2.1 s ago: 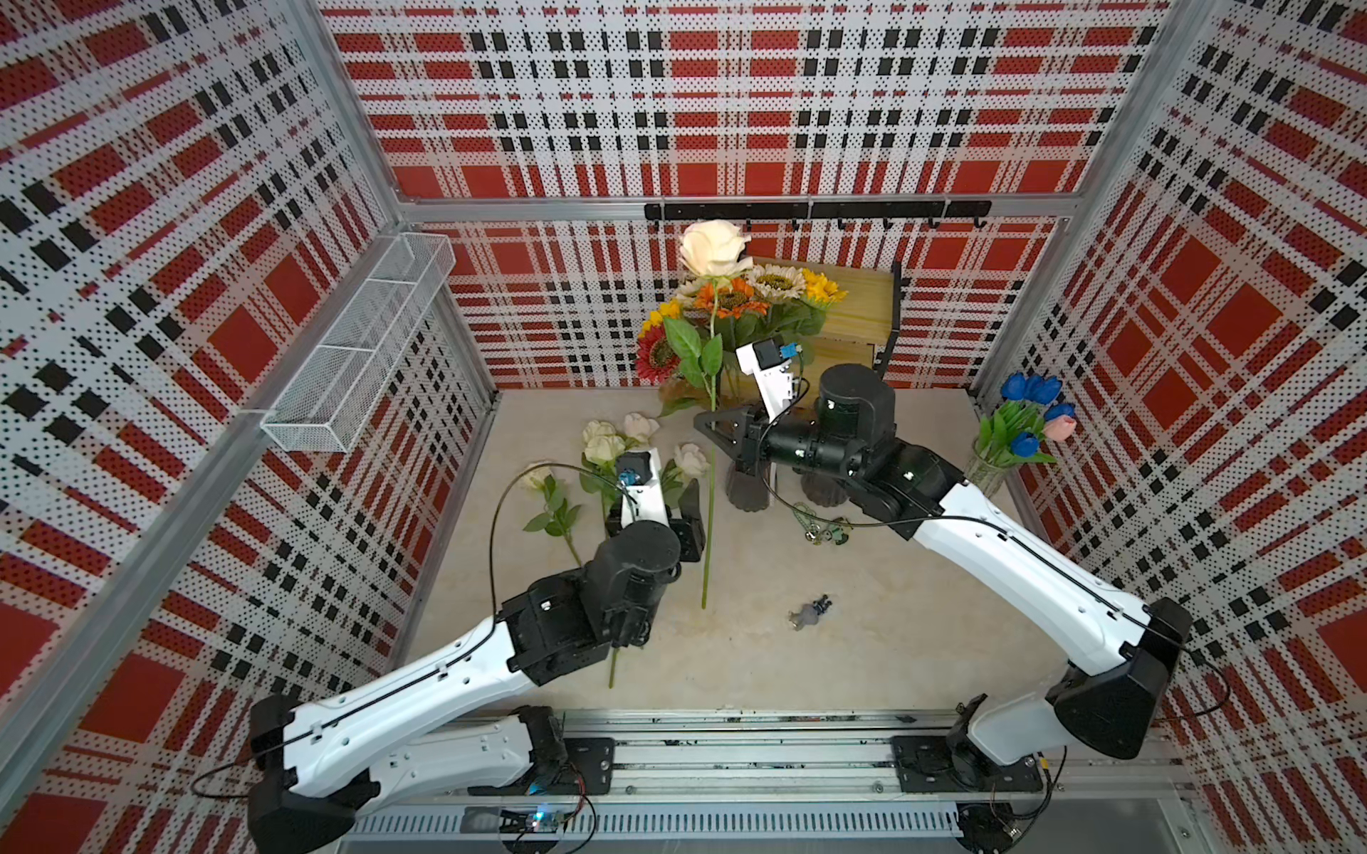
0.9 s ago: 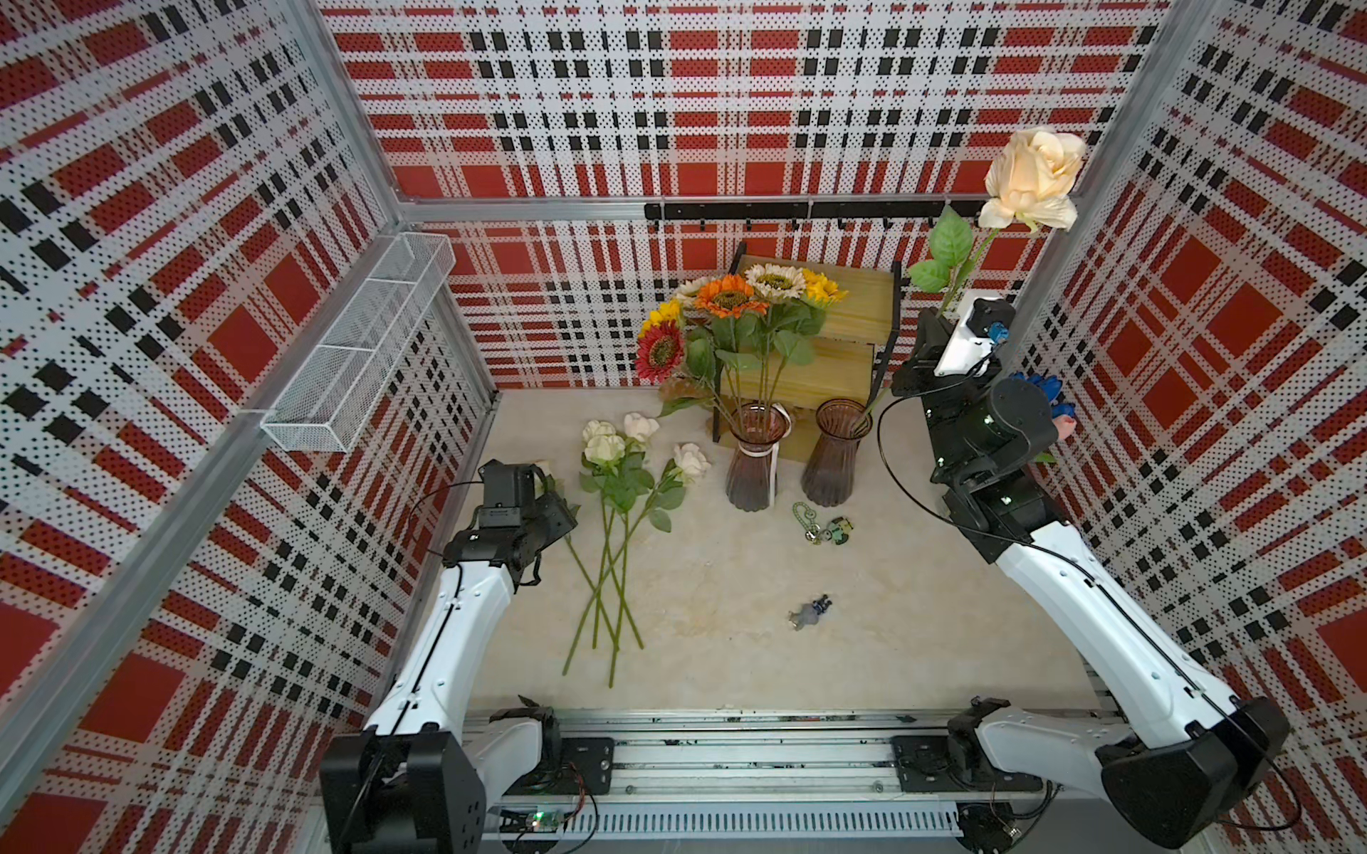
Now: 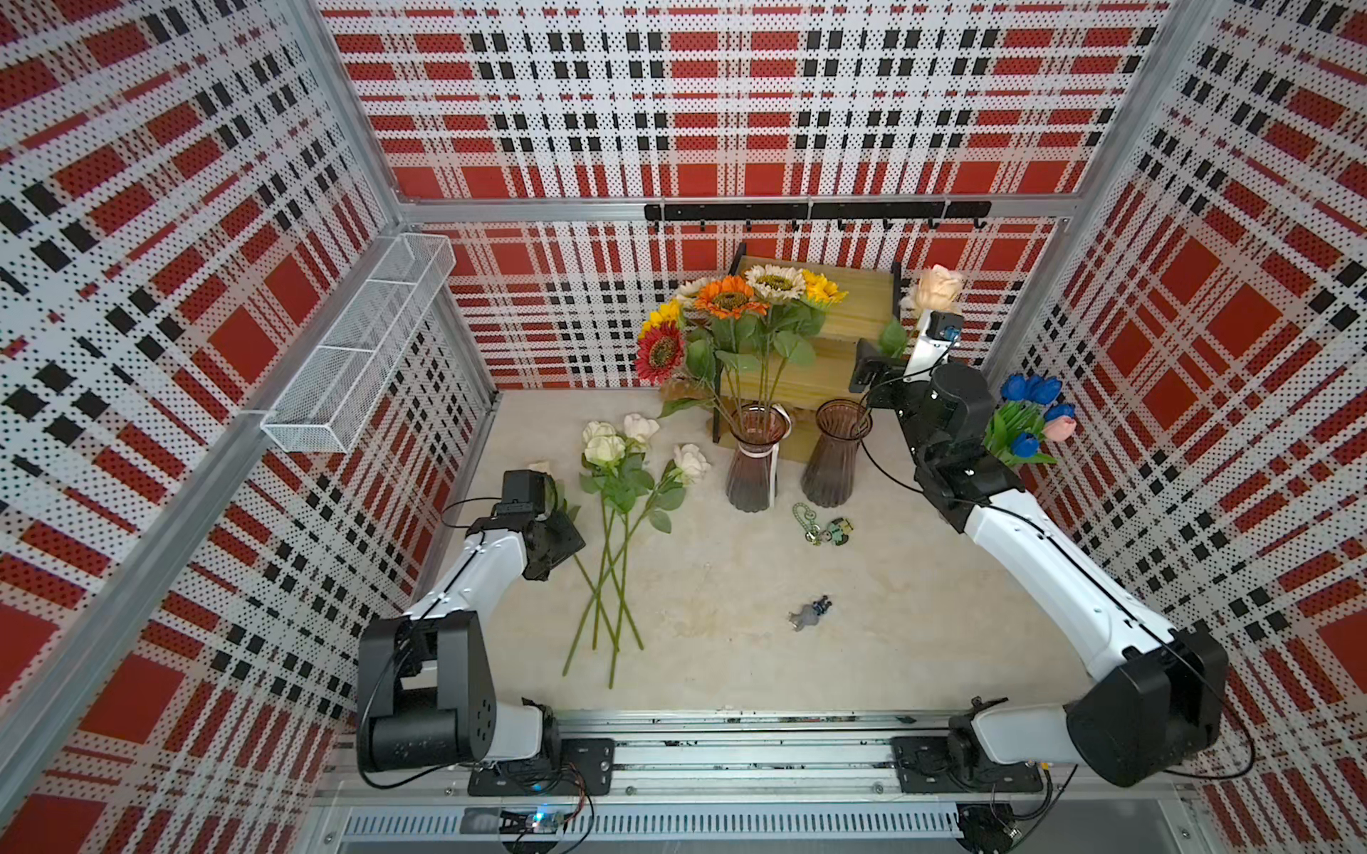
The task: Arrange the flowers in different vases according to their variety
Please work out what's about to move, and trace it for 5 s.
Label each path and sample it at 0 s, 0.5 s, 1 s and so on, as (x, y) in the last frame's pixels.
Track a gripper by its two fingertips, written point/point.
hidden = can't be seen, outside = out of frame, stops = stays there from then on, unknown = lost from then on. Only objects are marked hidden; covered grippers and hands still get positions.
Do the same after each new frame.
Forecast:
peach rose: (897, 359) (923, 376) stops
cream rose: (566, 536) (566, 534) (580, 484) (594, 435) (609, 394) (628, 388) (629, 386) (626, 382) (624, 381) (625, 380) (637, 375)
pale pink rose: (639, 532) (639, 532) (653, 530) (668, 529) (679, 527) stops
robot's left gripper: (551, 558)/(576, 540) (579, 565)/(591, 557) (574, 512)/(577, 511) (593, 470)/(596, 470) (625, 459)/(629, 459) (646, 456)/(649, 456) (646, 448)/(649, 448) (646, 448)/(649, 448) (643, 446)/(646, 446) (644, 446)/(647, 446) (625, 443)/(659, 442)
robot's right gripper: (863, 341)/(925, 348) (908, 351)/(974, 361) (861, 385)/(918, 388) (759, 403)/(799, 395) (673, 428)/(700, 412) (649, 439)/(665, 427) (646, 467)/(660, 457) (644, 471)/(655, 463) (648, 486)/(660, 478) (634, 483)/(644, 476) (633, 471)/(635, 469)

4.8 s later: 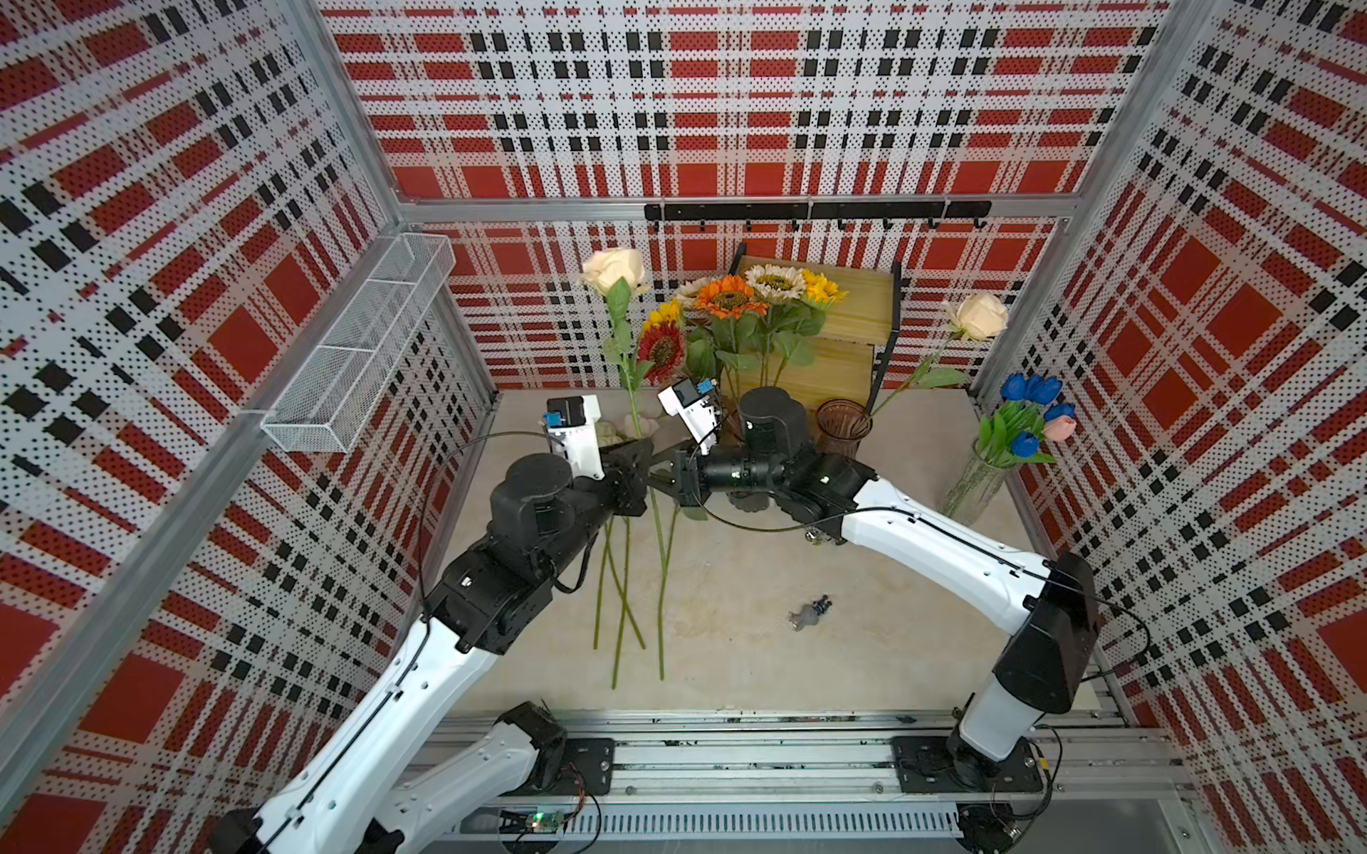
cream rose: (628, 380) (651, 367) (860, 288) (933, 295) (910, 290) (873, 353) (861, 379) stops
robot's left gripper: (639, 444)/(653, 444) (572, 447)/(613, 438) (559, 513)/(595, 501) (561, 523)/(595, 510) (561, 524)/(595, 510) (559, 524)/(592, 510) (561, 524)/(593, 510) (572, 539)/(600, 527) (590, 550)/(608, 543) (597, 545)/(611, 539) (605, 531)/(606, 531)
robot's right gripper: (632, 473)/(634, 471) (653, 459)/(656, 457) (806, 398)/(812, 396) (884, 376)/(889, 376) (872, 357)/(877, 357) (851, 372)/(858, 372) (834, 403)/(877, 406) (843, 405)/(892, 407) (851, 417)/(901, 418) (854, 418)/(903, 420) (846, 426)/(894, 426)

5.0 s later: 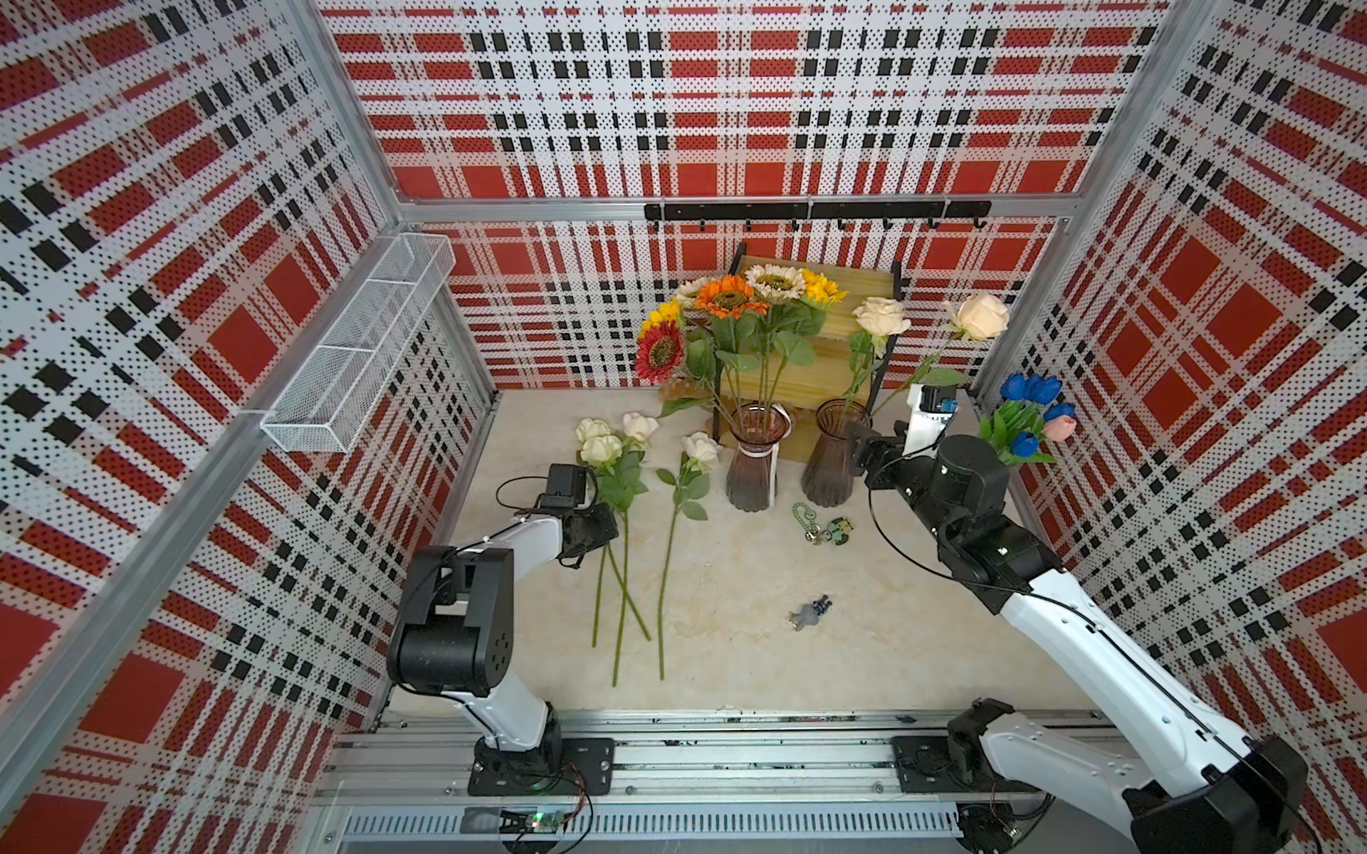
large greenish-white rose: (607, 510) (607, 510) (607, 510) (607, 510) (609, 476) (611, 449) (611, 454) (611, 459) (597, 469) (582, 460) (579, 446)
robot's left gripper: (605, 531)/(606, 531) (597, 505)/(608, 501) (600, 538)/(611, 534) (608, 527)/(610, 526) (605, 501)/(607, 501) (615, 491)/(617, 490) (622, 501)/(625, 501) (620, 502)/(623, 502) (583, 511)/(611, 502) (560, 504)/(589, 492) (549, 516)/(584, 500)
robot's right gripper: (847, 426)/(894, 426) (777, 476)/(822, 467) (786, 475)/(834, 468) (787, 471)/(835, 464) (742, 506)/(785, 493) (668, 554)/(699, 534) (630, 542)/(653, 526) (613, 531)/(627, 522) (609, 530)/(612, 528) (593, 518)/(596, 516) (591, 509)/(594, 508)

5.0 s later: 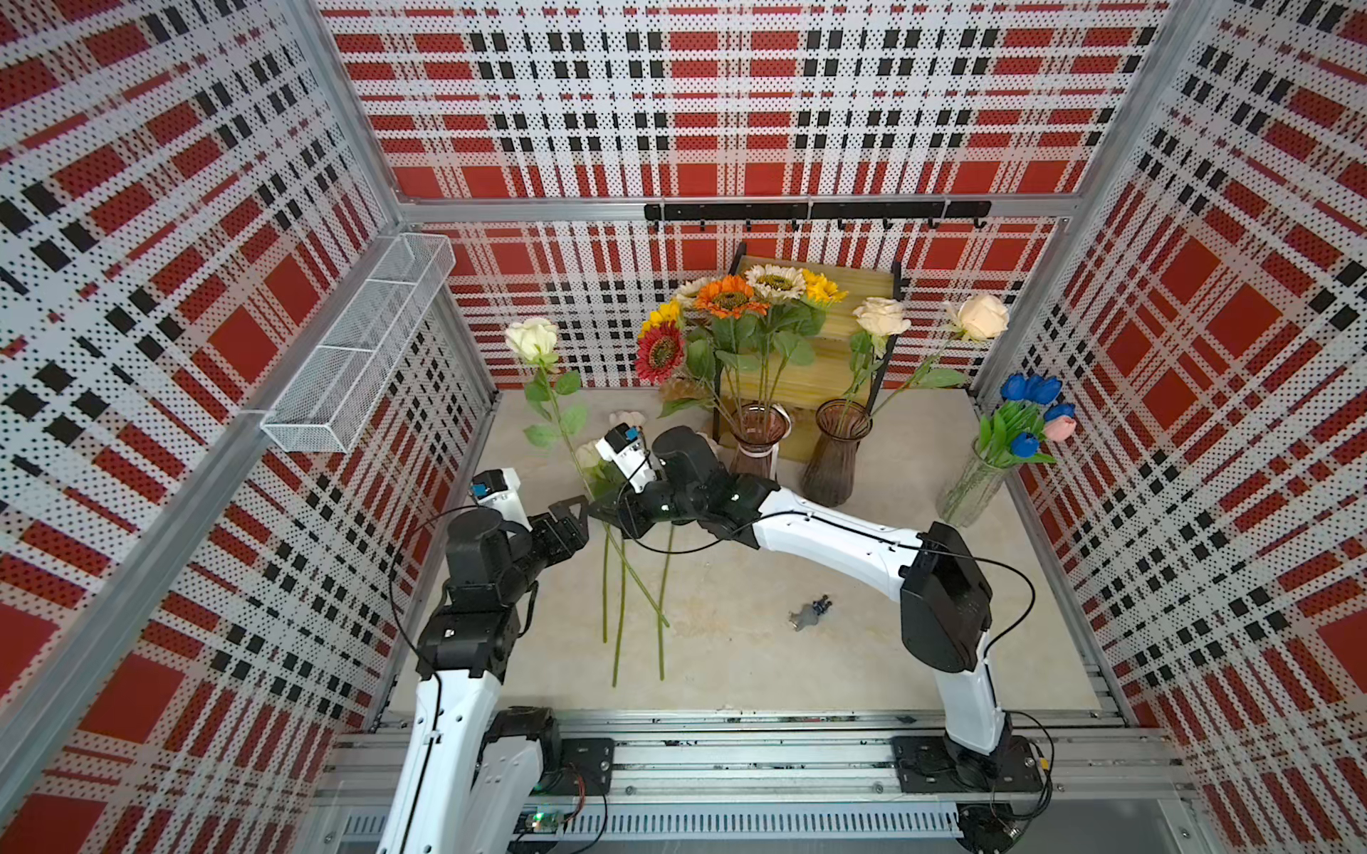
large greenish-white rose: (579, 446) (577, 414) (748, 213) (892, 217) (946, 212) (966, 215) (990, 230) (942, 247) (899, 288) (907, 366) (923, 369)
small greenish-white rose: (615, 536) (615, 536) (615, 536) (615, 536) (615, 536) (618, 521) (616, 482) (598, 466) (572, 478) (575, 475) (593, 469)
robot's left gripper: (549, 516)/(584, 500) (547, 527)/(580, 507) (576, 540)/(599, 527) (601, 536)/(623, 529) (614, 540)/(633, 536) (628, 530)/(633, 529) (635, 475)/(637, 474) (605, 460)/(607, 459) (576, 472)/(579, 471) (579, 472)/(582, 471) (616, 464)/(620, 463)
robot's right gripper: (591, 509)/(594, 507) (592, 483)/(595, 481) (726, 362)/(731, 359) (851, 354)/(857, 353) (888, 346)/(893, 344) (906, 352)/(912, 351) (917, 326)/(923, 326) (878, 327)/(883, 327) (857, 339)/(865, 338) (851, 368)/(911, 373) (792, 460)/(836, 456)

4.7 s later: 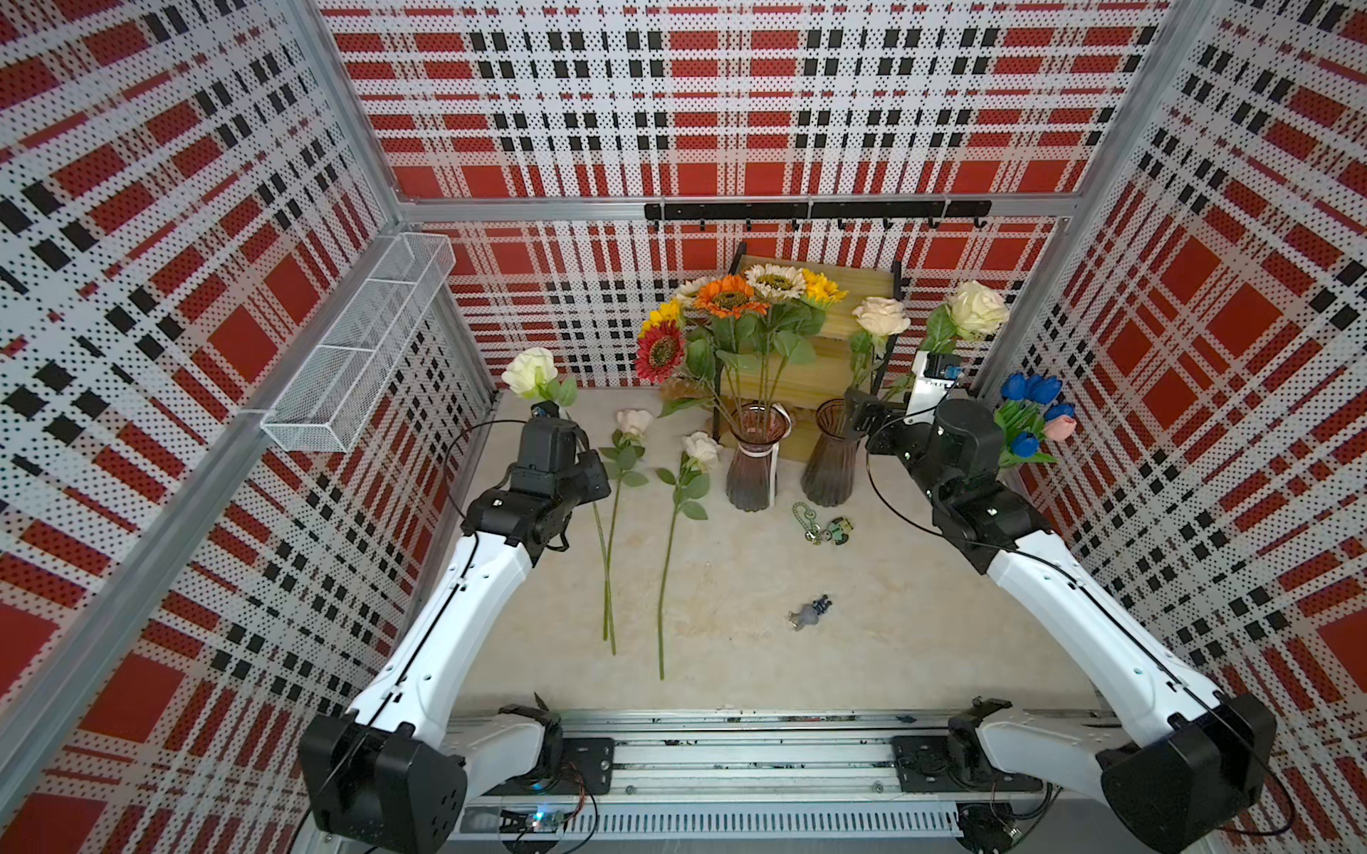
small greenish-white rose: (579, 474) (601, 466) (621, 460) (625, 463) (623, 463) (618, 427) (663, 339) (793, 285) (911, 256) (941, 251) (930, 264)
robot's left gripper: (587, 469)/(590, 469) (620, 463)/(623, 462) (636, 461)/(639, 461) (637, 469)/(641, 469) (639, 466)/(642, 466) (591, 467)/(631, 455) (594, 516)/(634, 503) (630, 560)/(665, 553) (656, 542)/(685, 541) (656, 547)/(681, 548) (663, 547)/(667, 547)
robot's right gripper: (846, 392)/(903, 397) (746, 489)/(781, 476) (667, 521)/(693, 504) (637, 501)/(657, 486) (627, 500)/(638, 493) (624, 473)/(627, 471) (657, 384)/(661, 381) (823, 327)/(829, 325) (878, 346)/(885, 345) (895, 347)/(901, 345) (903, 327)/(909, 327)

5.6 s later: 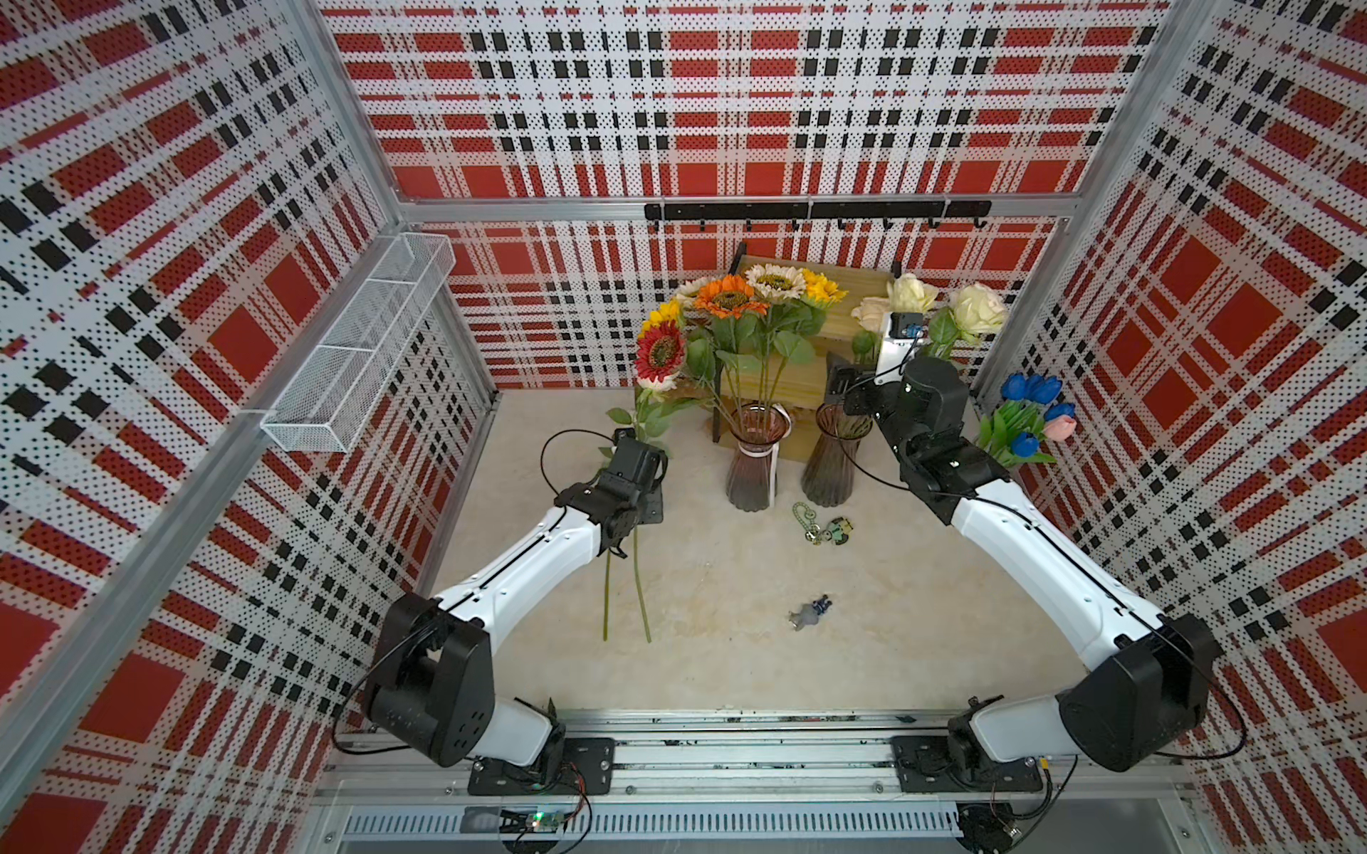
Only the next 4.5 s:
small greenish-white rose: (874, 363) (895, 372) stops
pale pink rose: (641, 470) (619, 459) (619, 450) (621, 450) (615, 448) (607, 444) (599, 441) (597, 436) (594, 403) (583, 354)
robot's left gripper: (636, 498)/(639, 498) (613, 494)/(616, 493) (616, 488)/(619, 487) (623, 492)/(625, 492) (619, 488)/(622, 488) (610, 484)/(612, 483) (606, 483)/(608, 482) (602, 486)/(614, 483) (534, 490)/(571, 474) (548, 520)/(586, 502)
robot's right gripper: (832, 354)/(892, 354) (831, 451)/(881, 454) (692, 542)/(721, 528) (638, 522)/(659, 510) (617, 524)/(634, 514) (603, 520)/(613, 514) (600, 515)/(603, 512) (599, 517)/(602, 516) (593, 492)/(596, 490) (606, 435)/(610, 432)

